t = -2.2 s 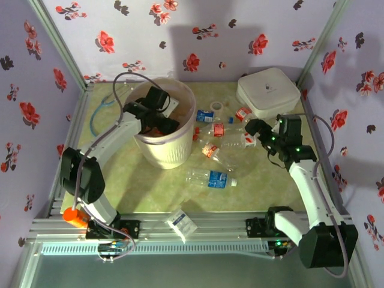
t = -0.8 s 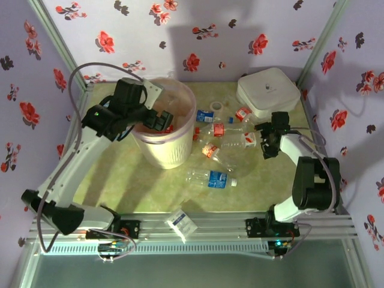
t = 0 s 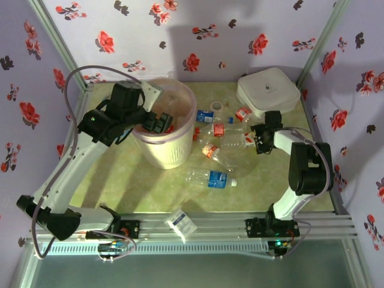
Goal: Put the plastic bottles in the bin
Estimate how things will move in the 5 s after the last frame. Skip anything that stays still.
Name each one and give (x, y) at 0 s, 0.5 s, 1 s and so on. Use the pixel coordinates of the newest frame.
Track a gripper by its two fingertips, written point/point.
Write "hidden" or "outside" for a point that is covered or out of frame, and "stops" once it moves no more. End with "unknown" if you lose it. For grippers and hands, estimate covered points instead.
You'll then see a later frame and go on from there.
clear bottle with red-and-white label and white cap: (242, 140) (245, 140) (250, 136) (233, 127) (219, 121) (216, 120) (211, 116) (190, 100) (158, 96) (161, 111) (163, 110)
robot's left gripper: (147, 104)/(169, 117) (148, 104)/(170, 117) (160, 102)/(181, 117) (193, 105)/(212, 121) (205, 114)/(223, 129) (211, 117)/(220, 124) (210, 116)/(218, 123) (181, 93)/(190, 99) (153, 96)/(163, 100) (152, 119)/(161, 123) (156, 119)/(165, 122)
robot's right gripper: (253, 132)/(257, 147) (260, 132)/(262, 144) (270, 128)/(272, 138) (239, 108)/(242, 113) (224, 102)/(227, 104) (224, 99)/(227, 101) (232, 105)/(240, 108) (238, 110)/(249, 115) (237, 111)/(249, 118) (241, 115)/(254, 124) (245, 120)/(259, 130)

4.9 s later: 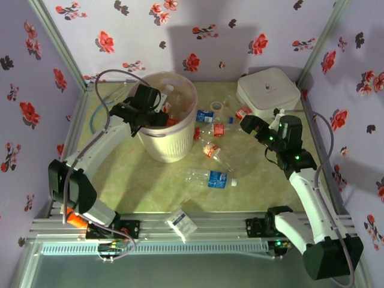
clear bottle with red-and-white label and white cap: (163, 110) (163, 113) (164, 116) stops
clear bottle with blue label and white cap: (209, 179) (209, 179) (209, 179) (209, 179) (209, 179) (209, 179) (209, 179) (209, 180) (208, 178) (212, 153) (219, 120)
robot's left gripper: (155, 116)/(164, 119) (153, 119)/(163, 123) (147, 110)/(168, 118) (140, 99)/(164, 107) (138, 94)/(162, 101) (138, 96)/(162, 102) (136, 98)/(160, 104) (136, 96)/(160, 102) (134, 95)/(159, 102) (139, 95)/(162, 100) (175, 99)/(193, 109)
robot's right gripper: (244, 119)/(258, 129) (245, 121)/(259, 132) (247, 123)/(261, 134) (233, 140)/(250, 144) (219, 164)/(238, 160) (214, 182)/(227, 166) (217, 189)/(225, 169) (215, 191)/(221, 174) (213, 190)/(217, 178) (215, 170)/(223, 160) (217, 127)/(225, 123)

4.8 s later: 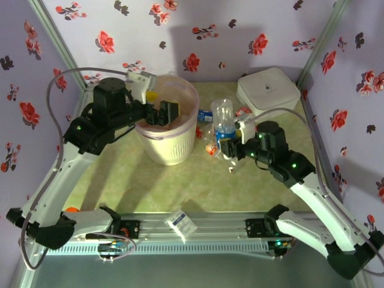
clear bottle with blue label and white cap: (224, 127) (211, 110) (207, 108) (202, 104) (189, 91) (163, 76) (157, 112) (160, 114) (166, 115) (170, 113) (172, 114)
robot's left gripper: (158, 96)/(179, 104) (192, 99)/(207, 109) (205, 101)/(216, 107) (206, 100)/(214, 105) (190, 84)/(197, 87) (161, 66)/(169, 68) (156, 102)/(164, 102) (159, 106)/(170, 108) (158, 109)/(177, 113) (151, 101)/(171, 105) (154, 105)/(168, 107)
robot's right gripper: (221, 141)/(230, 135) (206, 123)/(212, 118) (201, 123)/(205, 118) (199, 124)/(206, 116) (217, 131)/(232, 120) (218, 134)/(234, 125) (221, 133)/(239, 127) (223, 131)/(244, 129) (228, 137)/(249, 134) (223, 160)/(240, 152) (224, 164)/(237, 157)

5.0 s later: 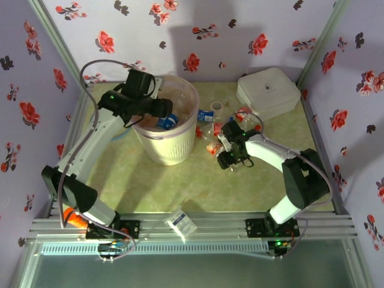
clear bottle with orange-red label and red cap: (219, 152) (220, 152) (221, 145) (228, 122) (221, 108) (211, 103) (208, 100) (197, 93) (157, 80) (156, 102) (160, 105)
robot's left gripper: (156, 105)/(169, 108) (167, 110)/(178, 112) (163, 107)/(179, 109) (162, 93)/(181, 96) (195, 96)/(213, 102) (210, 100)/(222, 104) (212, 99)/(221, 102) (198, 81)/(207, 84) (152, 80)/(164, 83) (153, 104)/(164, 107) (155, 106)/(167, 109)
robot's right gripper: (224, 164)/(236, 158) (225, 164)/(235, 159) (225, 160)/(234, 156) (233, 141)/(242, 139) (218, 125)/(225, 122) (205, 125)/(211, 122) (203, 123)/(214, 118) (222, 127)/(237, 120) (223, 134)/(241, 130) (227, 135)/(245, 133) (228, 135)/(246, 133)

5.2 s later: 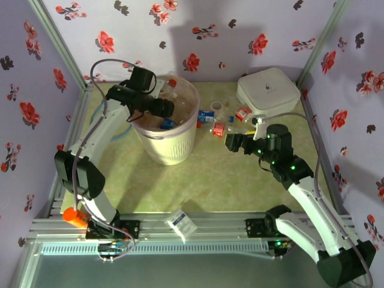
clear bottle with red label and red cap: (222, 130) (222, 130) (222, 130) (222, 130) (222, 130) (222, 130) (222, 130) (226, 133) (237, 140) (247, 146) (239, 140)
robot's left gripper: (154, 106)/(170, 110) (157, 99)/(165, 101) (162, 100)/(166, 101) (162, 101)/(168, 102) (157, 110)/(172, 114) (151, 107)/(172, 114) (147, 109)/(168, 117) (144, 111)/(166, 118) (146, 111)/(168, 119) (165, 106)/(186, 116) (198, 110)/(217, 124)
robot's right gripper: (228, 135)/(247, 133) (227, 135)/(246, 134) (228, 136)/(247, 136) (246, 133)/(264, 144) (249, 129)/(258, 146) (244, 126)/(250, 144) (237, 124)/(242, 142) (236, 128)/(240, 144) (248, 129)/(251, 140) (266, 139)/(270, 149) (254, 124)/(259, 131)

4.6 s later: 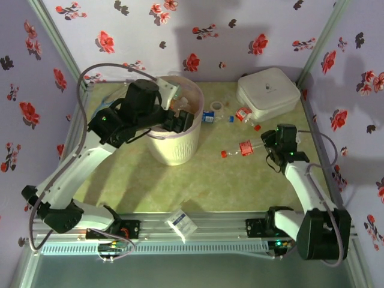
clear bottle with blue label and white cap: (177, 116) hidden hidden hidden hidden (176, 116) (176, 116) (177, 117) (178, 117) (180, 120) (178, 124)
clear bottle with orange-red label and red cap: (166, 106) (166, 106) (166, 106) (166, 106) (166, 106) hidden (165, 106) (165, 106) (166, 108) (172, 116) (172, 118)
clear bottle with red label and red cap: (249, 148) (236, 138) (223, 131) (220, 126) (217, 122) (188, 96) (155, 87) (151, 94) (151, 97) (156, 105) (152, 116)
robot's left gripper: (171, 105)/(192, 115) (203, 113)/(222, 128) (214, 119)/(231, 134) (220, 124)/(230, 133) (216, 120)/(225, 128) (178, 87)/(190, 94) (152, 87)/(163, 91) (145, 88)/(164, 95) (150, 93)/(156, 95) (158, 113)/(160, 113) (156, 91)/(164, 94)
robot's right gripper: (266, 136)/(271, 146) (251, 119)/(256, 126) (234, 111)/(238, 114) (232, 106)/(235, 108) (230, 107)/(239, 110) (237, 111)/(249, 114) (236, 114)/(247, 118) (236, 115)/(247, 118) stops

